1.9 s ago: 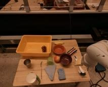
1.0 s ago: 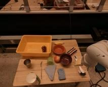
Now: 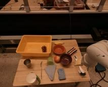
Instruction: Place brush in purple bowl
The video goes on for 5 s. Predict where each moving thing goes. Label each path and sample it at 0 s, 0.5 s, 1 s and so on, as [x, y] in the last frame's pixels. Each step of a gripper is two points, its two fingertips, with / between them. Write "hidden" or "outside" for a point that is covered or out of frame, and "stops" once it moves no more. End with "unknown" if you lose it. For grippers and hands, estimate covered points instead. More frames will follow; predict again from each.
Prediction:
robot's right gripper: [92, 69]/[76, 65] [92, 69]/[76, 65] [90, 65]/[75, 62] [86, 59]/[73, 58] [86, 59]/[73, 58] [87, 62]/[74, 62] [87, 64]/[74, 64] [87, 65]/[75, 65] [85, 66]/[74, 66] [84, 66]/[73, 68] [84, 67]/[73, 69]

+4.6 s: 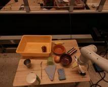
robot's right gripper: [84, 66]/[73, 68] [84, 67]/[73, 69] [84, 68]/[74, 69] [84, 68]/[74, 70] [84, 69]/[74, 70] [84, 69]/[73, 71] [83, 70]/[75, 71] [83, 70]/[75, 71] [81, 71]/[77, 71] [80, 71]/[78, 71] [81, 70]/[78, 71]

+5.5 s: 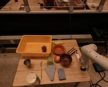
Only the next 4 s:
white dish brush with black bristles: [80, 62] [81, 58] [80, 55] [76, 52] [71, 48] [67, 49] [66, 51] [66, 52] [66, 54]
robot's right gripper: [82, 68]/[80, 68] [83, 64]/[81, 64] [82, 61]/[80, 61] [76, 55]/[74, 56] [72, 53]/[70, 53] [68, 54]/[66, 55] [68, 57]/[65, 57] [71, 57]/[62, 59] [72, 58]/[62, 59]

